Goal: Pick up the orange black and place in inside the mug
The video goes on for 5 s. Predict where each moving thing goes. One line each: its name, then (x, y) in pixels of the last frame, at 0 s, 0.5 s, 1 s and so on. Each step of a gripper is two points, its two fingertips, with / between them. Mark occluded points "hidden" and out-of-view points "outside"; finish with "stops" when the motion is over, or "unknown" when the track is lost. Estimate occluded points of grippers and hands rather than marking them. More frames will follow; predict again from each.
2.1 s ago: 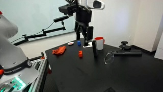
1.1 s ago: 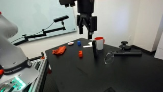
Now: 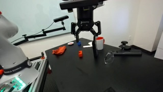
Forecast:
gripper: (94, 44)/(78, 43) (95, 39)/(82, 41) (94, 38)/(81, 41) (92, 45)/(80, 47) (86, 47)/(75, 49) (85, 46)/(75, 49) (84, 48)/(74, 50) (84, 50)/(74, 51) (84, 52)/(75, 53) stops

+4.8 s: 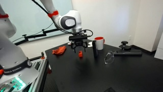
orange block: (80, 54) (80, 54) (80, 54) (82, 46) (85, 37) (90, 30) (93, 28) (94, 31) (95, 33) (97, 34) (98, 34)
gripper: (85, 52)/(76, 53) (84, 53)/(78, 53) (82, 54)/(80, 54) (83, 49)/(81, 49) (90, 27)/(88, 28) (93, 25)/(91, 25) (95, 26)/(94, 27) (95, 32)/(94, 33) (97, 33)/(95, 33) (100, 34)/(98, 34) (99, 34)/(98, 34)

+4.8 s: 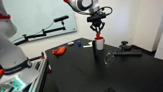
orange block: (98, 34) (98, 34) (98, 34) (98, 36) (100, 40) stops
gripper: (100, 34)/(98, 34) (99, 34)/(98, 35) (100, 34)/(98, 34) (101, 34)/(97, 34) (103, 32)/(95, 34) (98, 34)/(89, 35) (94, 34)/(85, 36) (94, 35)/(86, 35) (94, 35)/(88, 34) (92, 37)/(88, 36) (89, 37)/(86, 36)

